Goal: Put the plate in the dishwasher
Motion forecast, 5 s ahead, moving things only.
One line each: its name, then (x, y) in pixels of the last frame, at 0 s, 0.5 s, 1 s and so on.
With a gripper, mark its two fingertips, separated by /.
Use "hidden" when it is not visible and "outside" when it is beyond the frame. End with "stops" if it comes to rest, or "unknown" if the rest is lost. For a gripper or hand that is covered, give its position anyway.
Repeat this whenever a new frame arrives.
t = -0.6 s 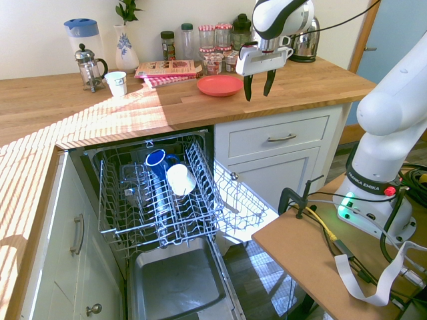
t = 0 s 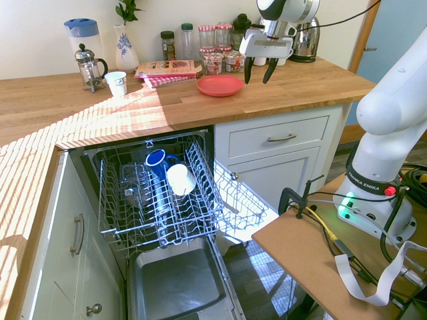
red plate: (220, 85) (218, 85) (217, 85) (214, 86) (208, 87) (201, 81) (178, 102) (148, 138) (137, 167) (140, 186) (147, 199)
robot gripper: (246, 83)/(264, 83) (239, 81)/(255, 83) (232, 79)/(245, 83) (226, 79)/(237, 83) (225, 85)/(232, 85) (220, 79)/(224, 78) (194, 93)/(197, 92) (159, 117)/(161, 115) (138, 147)/(140, 144) (134, 173)/(135, 170) (136, 193)/(137, 190)

